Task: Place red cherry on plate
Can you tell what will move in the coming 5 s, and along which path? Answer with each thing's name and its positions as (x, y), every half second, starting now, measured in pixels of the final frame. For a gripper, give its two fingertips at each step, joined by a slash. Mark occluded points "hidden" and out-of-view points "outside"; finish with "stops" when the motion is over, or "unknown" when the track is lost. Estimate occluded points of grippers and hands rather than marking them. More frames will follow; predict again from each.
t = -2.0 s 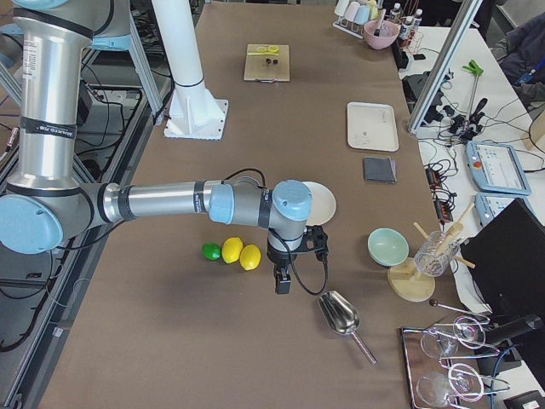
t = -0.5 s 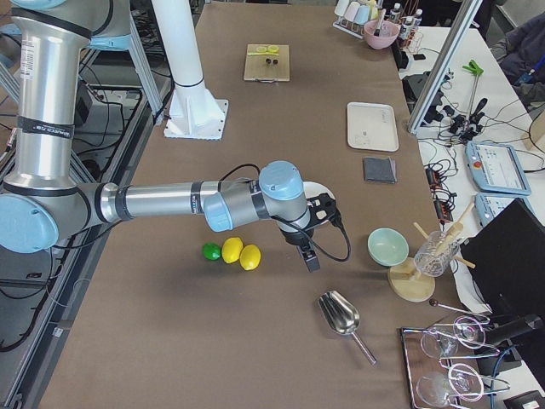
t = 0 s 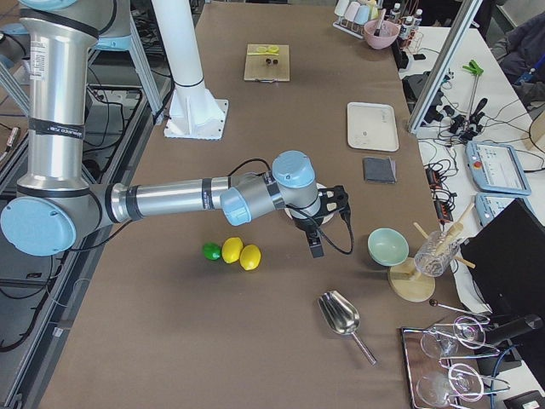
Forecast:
round cream plate: (311, 204) (311, 204) (311, 204) (309, 200) (305, 177) (302, 148) (298, 118) (297, 112) stops
robot's left gripper: outside outside outside outside outside outside outside outside outside (302, 4)/(300, 9) (286, 24)/(283, 30)
robot's right gripper: (313, 226)/(319, 253) (313, 215)/(314, 239) (308, 215)/(308, 234) (306, 218)/(305, 225) (310, 203)/(310, 204) (311, 154)/(310, 155) (294, 125)/(294, 126) (291, 122)/(291, 124) (309, 116)/(305, 129) (328, 130)/(325, 148) (331, 156)/(334, 178)

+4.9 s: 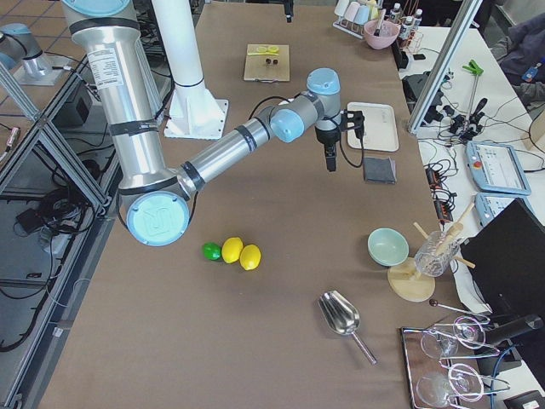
dark red cherry: (268, 60) (268, 60) (268, 60) (268, 60) (268, 60) (269, 62) (279, 76) (289, 90) (288, 109) stops
dark red cherry: (275, 61) (275, 61) (275, 61) (275, 61) (276, 61) (277, 63) (287, 79) (297, 95) (296, 108) stops
robot's left gripper: (289, 20)/(287, 25) (279, 40)/(276, 47) (274, 53)/(270, 59) (268, 60)/(266, 64) (266, 62)/(264, 65) (267, 62)/(267, 63) (274, 71)/(274, 72) (287, 93)/(287, 93) (291, 102)/(291, 104) (296, 85)/(296, 92) (315, 48)/(312, 57)
robot's right gripper: (331, 150)/(332, 171) (328, 179)/(334, 202) (322, 194)/(328, 218) (321, 195)/(328, 220) (321, 195)/(328, 220) (321, 195)/(328, 220) (319, 199)/(325, 224) (312, 208)/(317, 234) (304, 218)/(307, 245) (300, 228)/(301, 255) (291, 244)/(293, 271)

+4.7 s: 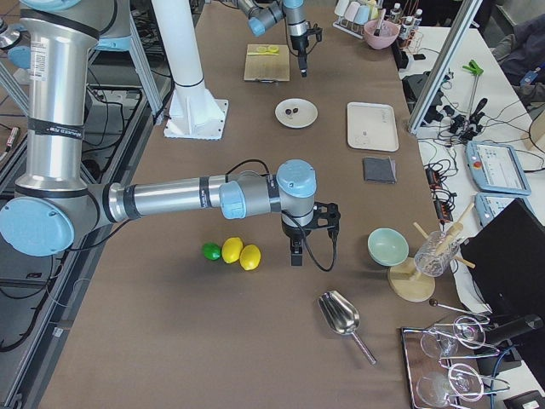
robot's left gripper: (304, 70)/(303, 78) (324, 20)/(319, 29) outside outside outside stops
robot's right gripper: (297, 235)/(297, 262) (284, 253)/(288, 282) (280, 260)/(284, 288) stops

